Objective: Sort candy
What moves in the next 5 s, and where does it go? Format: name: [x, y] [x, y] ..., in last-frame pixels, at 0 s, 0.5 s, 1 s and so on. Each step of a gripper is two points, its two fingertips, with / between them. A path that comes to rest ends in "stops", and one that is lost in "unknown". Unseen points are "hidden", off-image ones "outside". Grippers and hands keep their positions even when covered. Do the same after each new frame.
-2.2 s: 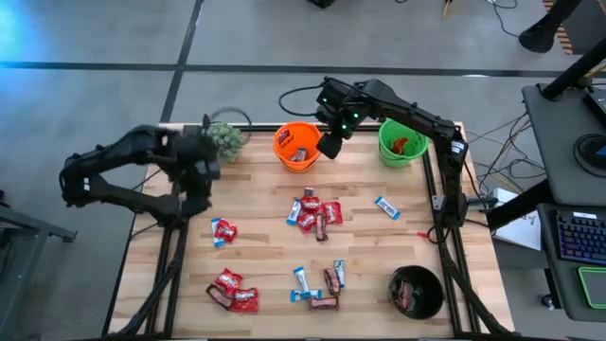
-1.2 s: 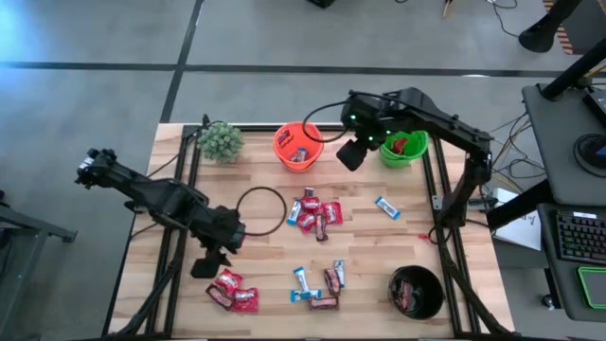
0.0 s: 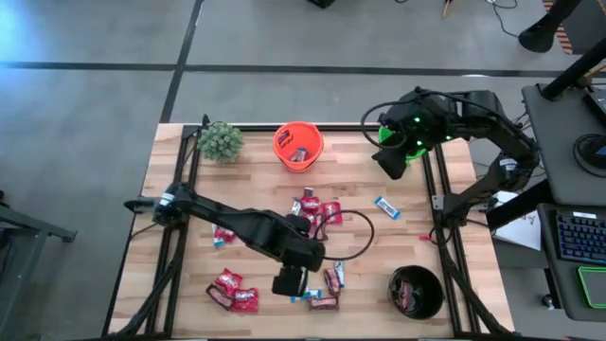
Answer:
robot's left gripper: [305, 254]/[302, 271] [300, 257]/[298, 273] [282, 236]/[281, 253] [268, 230]/[266, 248] [247, 220]/[245, 238] [231, 216]/[230, 234] [223, 217]/[224, 234] [218, 225]/[221, 240] stops
robot's right gripper: [374, 157]/[380, 147] [385, 163]/[390, 153] [378, 205]/[382, 195] [351, 239]/[356, 228] [333, 264]/[336, 252] [326, 280]/[329, 269] [326, 292]/[327, 280] [327, 296]/[328, 285] [323, 301]/[321, 289] [325, 304]/[323, 292] [327, 305]/[325, 293]

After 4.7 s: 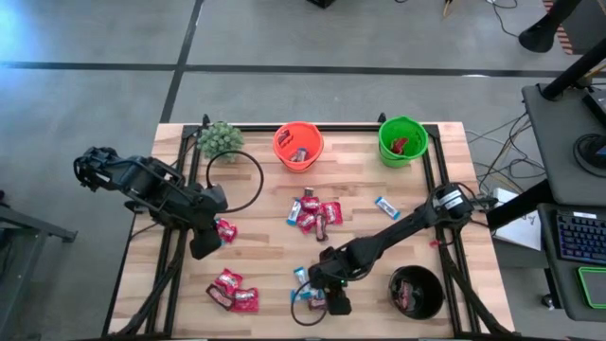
robot's right gripper: [326, 302]/[324, 290] [328, 309]/[325, 297] [325, 310]/[323, 299] [330, 306]/[330, 305] [325, 296]/[325, 295] [327, 275]/[327, 273] [339, 266]/[339, 265] [356, 266]/[357, 265] [382, 277]/[383, 276] [420, 289]/[420, 288] [429, 292]/[431, 291]

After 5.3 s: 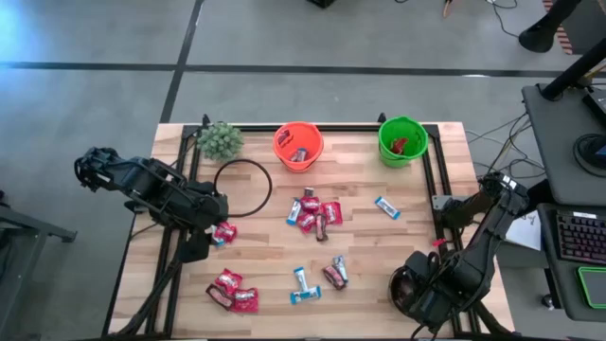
robot's left gripper: [219, 227]/[217, 244] [218, 227]/[218, 243] [218, 227]/[218, 244] [217, 230]/[217, 246] [228, 250]/[228, 266] [239, 261]/[235, 278] [239, 255]/[233, 271] [237, 245]/[230, 259] [221, 232]/[215, 246] [211, 215]/[206, 229] [206, 200]/[202, 215]
robot's right gripper: [427, 294]/[433, 288] [409, 282]/[417, 274] [393, 265]/[400, 257] [386, 255]/[392, 247] [381, 251]/[389, 242] [380, 249]/[388, 241] [378, 248]/[387, 240] [373, 241]/[382, 233] [365, 221]/[373, 213] [333, 218]/[341, 212] [321, 217]/[328, 212]

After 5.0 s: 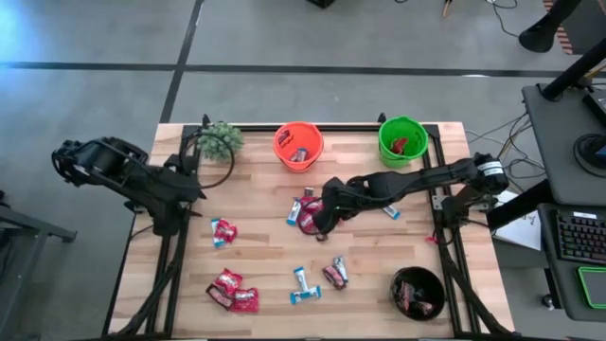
brown candy bar: [321, 226] [321, 226] [321, 226] [327, 233] [335, 240] [343, 248] hidden hidden hidden hidden hidden
robot's left gripper: [206, 200]/[202, 215] [204, 195]/[201, 210] [204, 195]/[202, 210] [204, 195]/[201, 210] [205, 195]/[202, 210] [205, 195]/[202, 210] [206, 192]/[204, 207] [211, 187]/[211, 202] [215, 190]/[216, 204] [220, 191]/[221, 206] [237, 197]/[237, 212]
robot's right gripper: [321, 217]/[328, 212] [317, 222]/[325, 218] [315, 228]/[324, 224] [317, 229]/[323, 227] [320, 231]/[321, 231] [334, 248]/[335, 247] [359, 268]/[360, 267] [391, 287]/[392, 287] [419, 294]/[420, 293] [419, 295]/[425, 290] [413, 288]/[420, 280]

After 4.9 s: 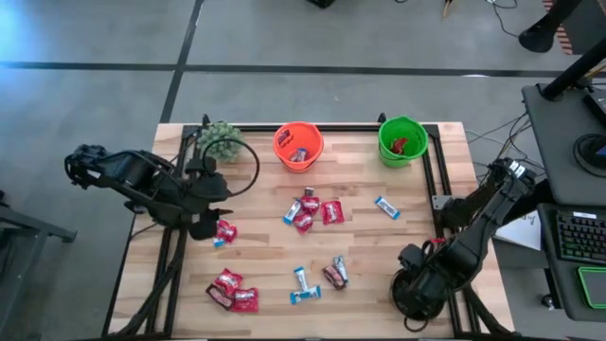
robot's left gripper: [232, 195]/[233, 210] [245, 204]/[245, 219] [261, 217]/[262, 232] [270, 224]/[273, 236] [268, 225]/[272, 234] [275, 239]/[276, 255] [286, 250]/[282, 267] [287, 252]/[279, 267] [288, 253]/[278, 265] [296, 249]/[286, 260] [308, 257]/[297, 266]
robot's right gripper: [416, 292]/[424, 285] [412, 285]/[418, 276] [403, 266]/[409, 258] [391, 252]/[397, 244] [386, 244]/[391, 235] [386, 244]/[390, 235] [386, 244]/[390, 235] [400, 238]/[406, 229] stops

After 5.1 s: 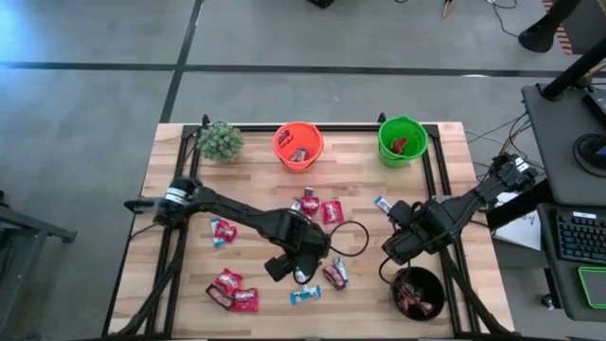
blue and white candy bar: [301, 279] [301, 279] [301, 279] [301, 279] [301, 281] [297, 271] [290, 232] [283, 186] [285, 161] [288, 137] [290, 117]
robot's left gripper: [308, 258]/[297, 267] [305, 267]/[294, 275] [308, 271]/[297, 279] [306, 272]/[296, 280] [300, 275]/[300, 275] [288, 266]/[288, 266] [288, 234]/[288, 234] [284, 188]/[284, 188] [279, 143]/[279, 143] [276, 128]/[276, 128] [285, 116]/[285, 116]
robot's right gripper: [401, 236]/[409, 229] [402, 237]/[410, 230] [402, 237]/[410, 230] [403, 237]/[410, 230] [403, 237]/[410, 230] [402, 237]/[410, 230] [402, 236]/[410, 230] [398, 230]/[407, 226] [394, 222]/[403, 218] [392, 175]/[400, 174] [411, 133]/[419, 131]

